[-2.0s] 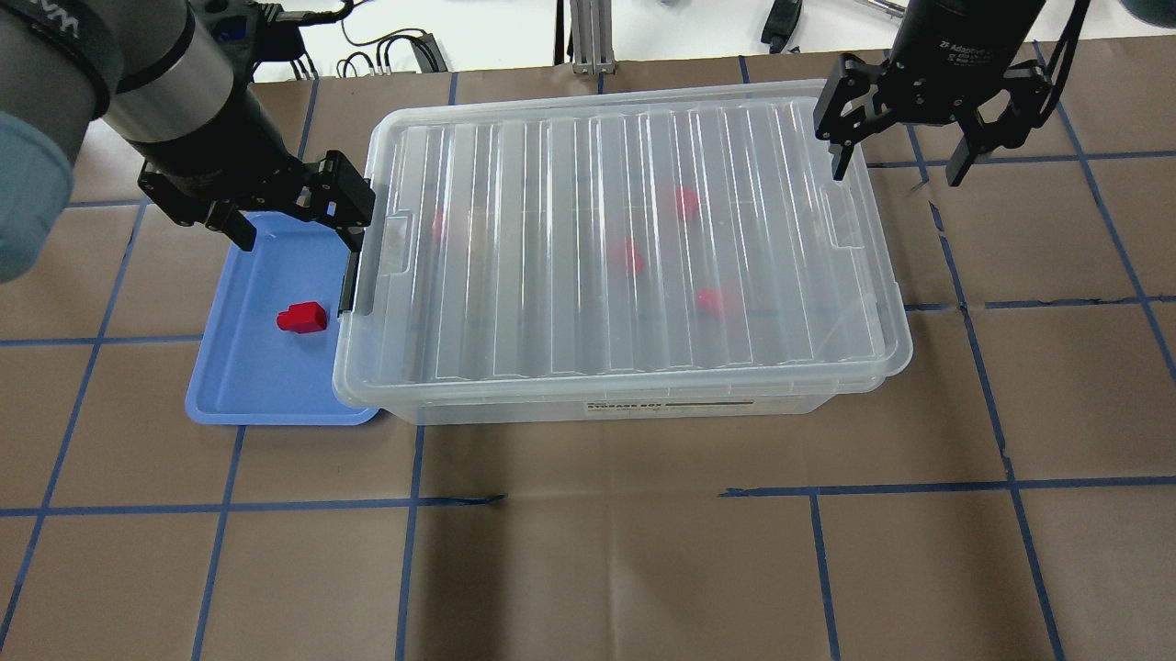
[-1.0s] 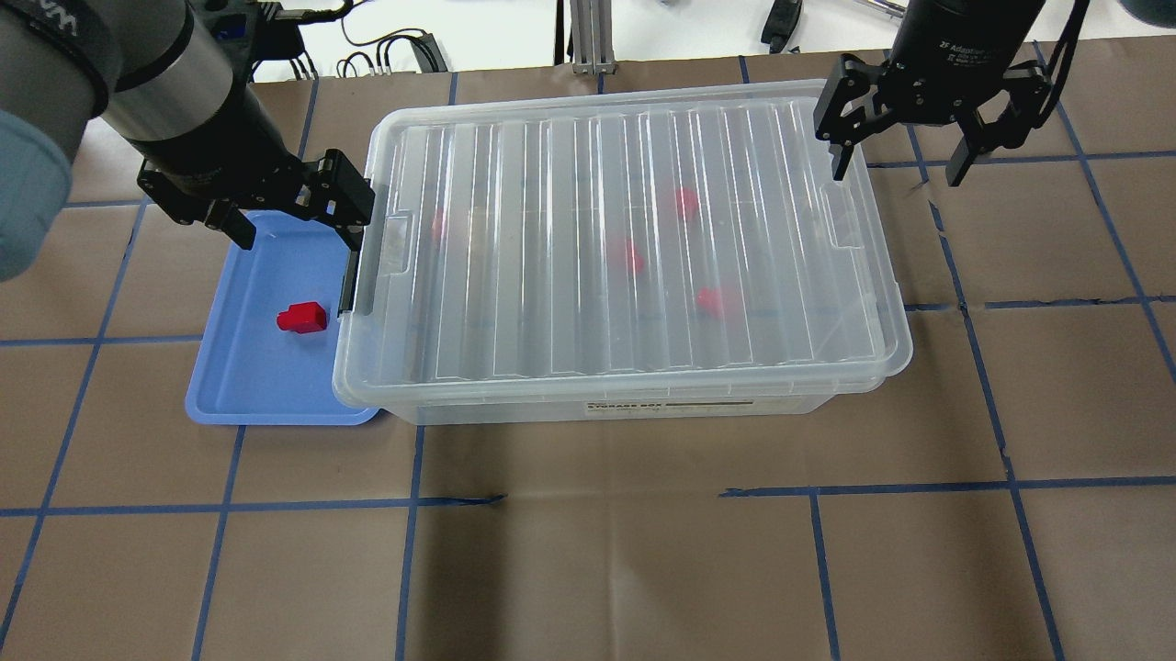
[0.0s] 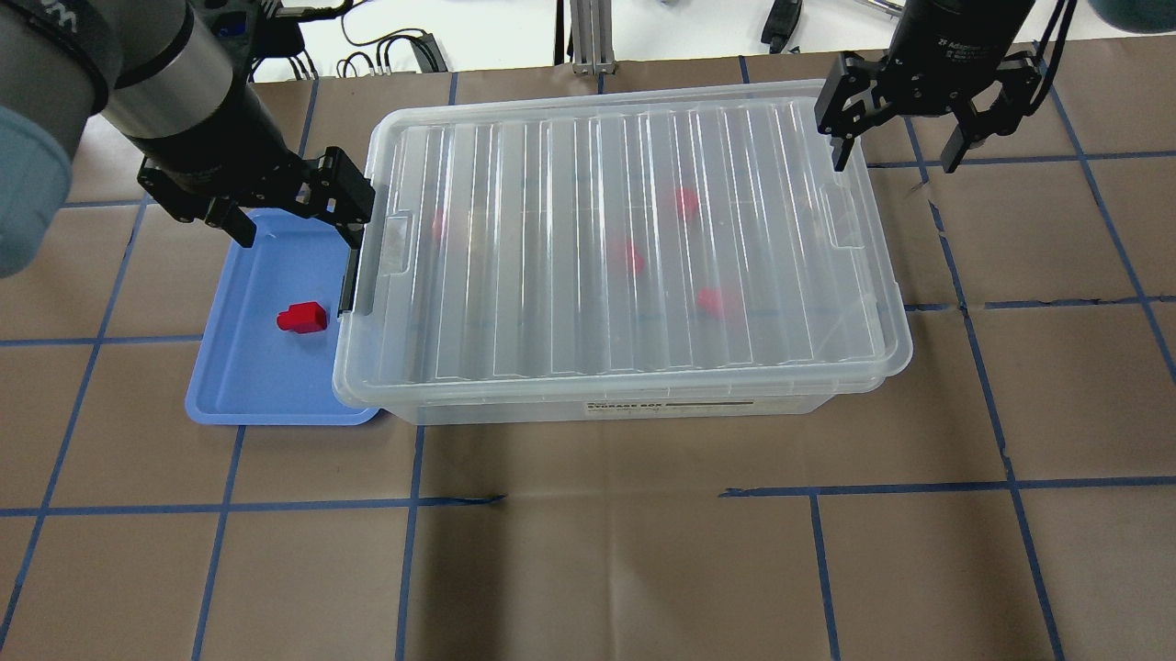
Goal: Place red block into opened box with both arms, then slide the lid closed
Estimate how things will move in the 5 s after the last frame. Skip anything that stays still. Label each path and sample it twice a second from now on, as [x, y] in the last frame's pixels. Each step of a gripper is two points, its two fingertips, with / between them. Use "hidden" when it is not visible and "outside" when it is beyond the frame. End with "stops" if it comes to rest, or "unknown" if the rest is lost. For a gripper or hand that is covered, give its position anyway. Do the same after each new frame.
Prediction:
clear plastic lid: [621, 241] [621, 241] [621, 241] [621, 241] [642, 240] [700, 238] [762, 237] [784, 237] stops
robot's left gripper: [258, 239]/[356, 239] [258, 239]/[356, 239] [257, 238]/[355, 238] [257, 238]/[355, 238] [258, 240]/[356, 240] [258, 242]/[355, 245] [244, 223]/[326, 253] [178, 208]/[226, 264] [176, 217]/[183, 282] [226, 226]/[217, 285] [275, 255]/[264, 307]
robot's right gripper: [843, 165]/[943, 167] [883, 174]/[977, 170] [871, 226]/[954, 223] [865, 250]/[945, 246] [889, 249]/[968, 242] [943, 244]/[1024, 235] [1015, 241]/[1099, 228] [1088, 237]/outside [1123, 219]/outside [1088, 180]/outside [937, 148]/[1046, 161]

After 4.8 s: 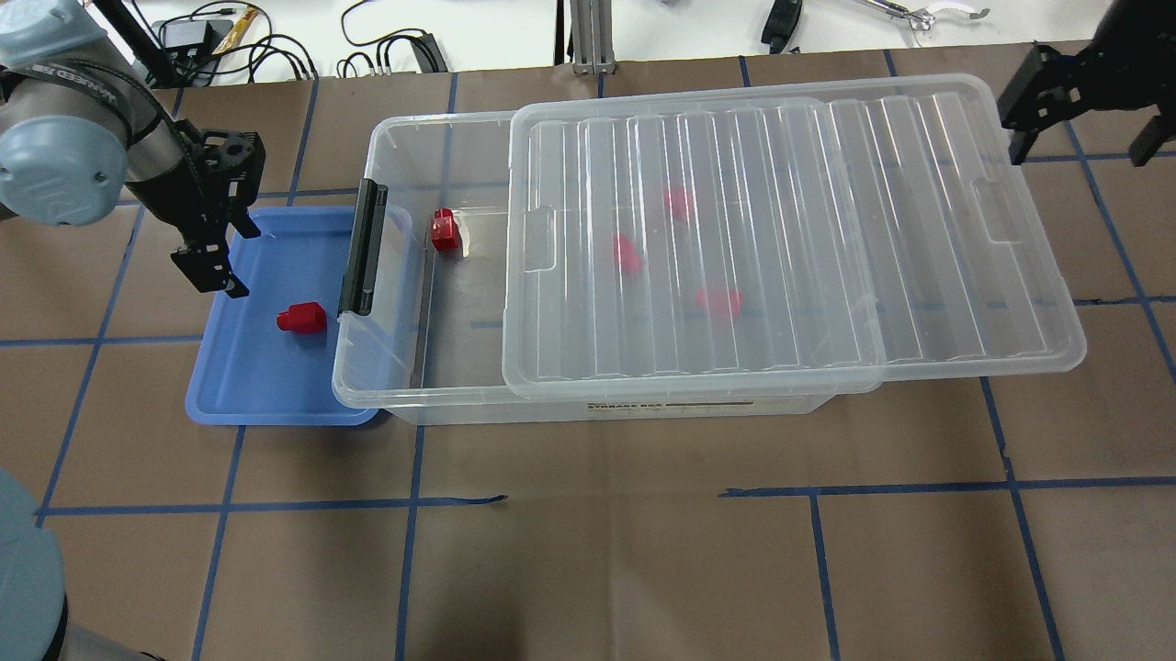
red block: [301, 318] [301, 318] [300, 317] [300, 316] [280, 267] [330, 222] [410, 230] [449, 270] [461, 293] [465, 302] [468, 311]
robot's left gripper: [253, 238]/[242, 293] [293, 277]/[283, 328] [306, 305]/[297, 352] [299, 306]/[295, 326] [271, 260]/[267, 281] [319, 203]/[317, 226] [416, 210]/[415, 232] [447, 261]/[447, 282] [461, 286]/[461, 306] [467, 296]/[466, 317] [458, 261]/[457, 312]
robot's right gripper: [1014, 157]/[1125, 159] [873, 152]/[981, 169] [835, 162]/[942, 182] stops

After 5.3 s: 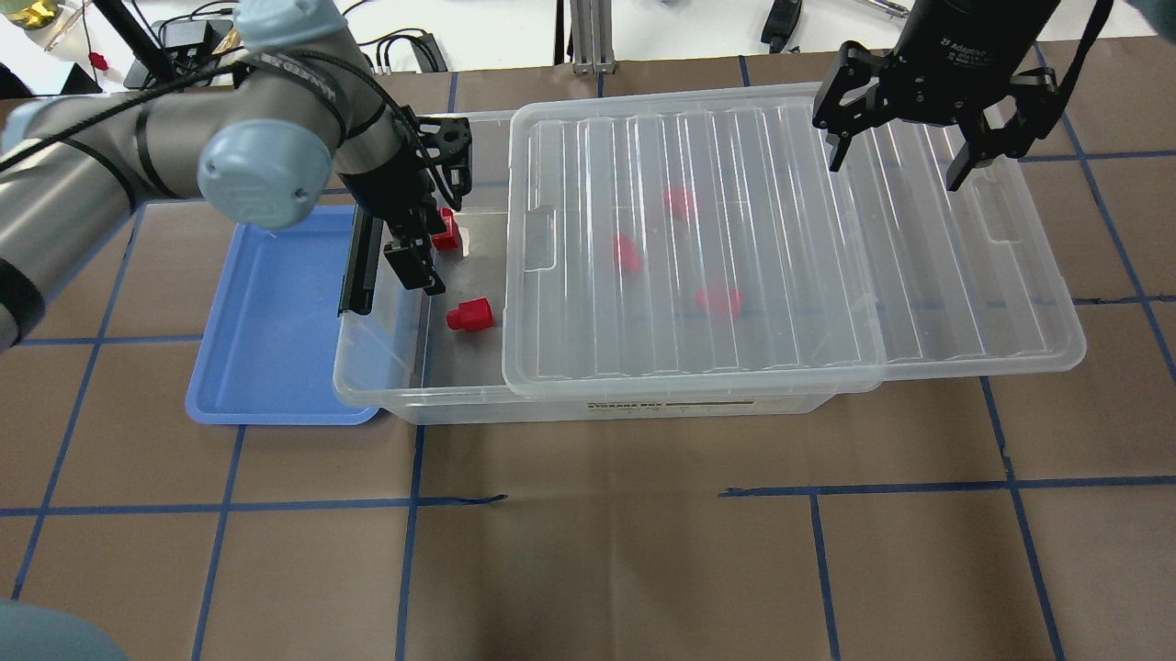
clear plastic lid: [786, 237] [786, 237] [786, 237] [786, 237] [786, 237] [781, 237] [761, 237] [738, 237] [701, 240] [661, 242] [632, 243]
robot's left gripper: [438, 233]/[436, 289] [377, 192]/[380, 254] [308, 174]/[357, 228] [279, 163]/[369, 175] [275, 166]/[370, 161] stops
robot's right gripper: [840, 165]/[946, 183] [910, 151]/[1021, 164] [1064, 162]/[1173, 164] [1118, 212]/outside [1102, 268]/outside [1069, 262]/[1151, 259] [1037, 251]/[1118, 251] [1007, 249]/[1088, 248] [972, 256]/[1053, 254] [938, 266]/[1018, 264] [907, 267]/[987, 264]

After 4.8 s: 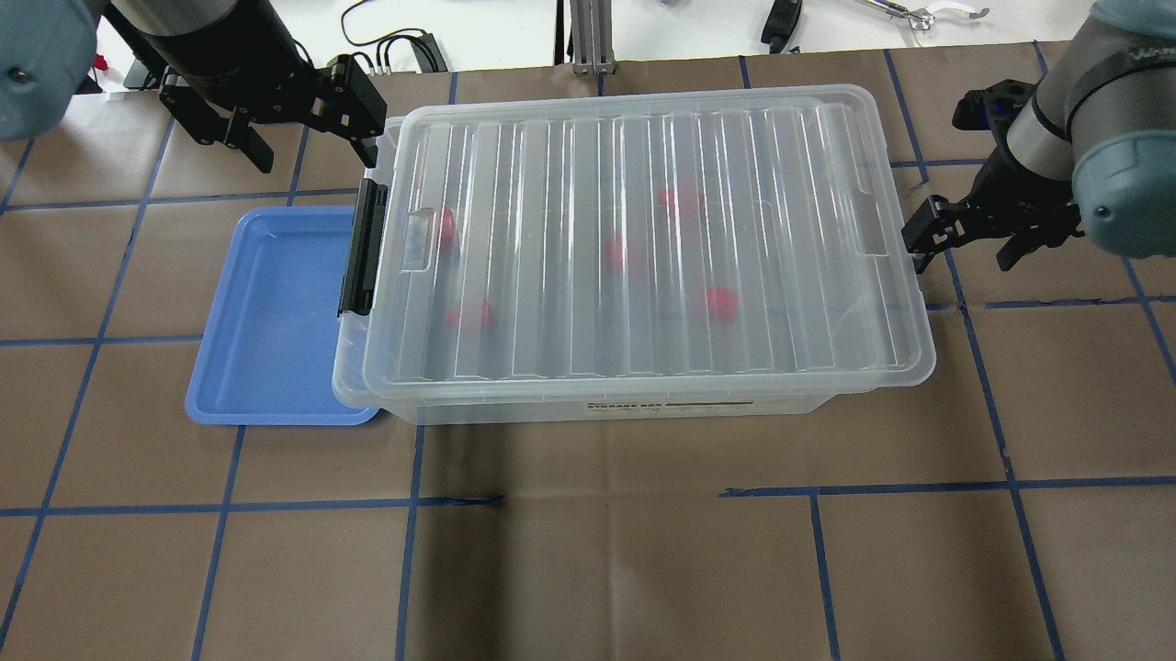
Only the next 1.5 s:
clear plastic lid: [643, 242] [620, 244] stops
robot's right gripper: [919, 266]/[999, 264] [896, 266]/[975, 262] [903, 230]/[986, 225] [882, 171]/[976, 179]

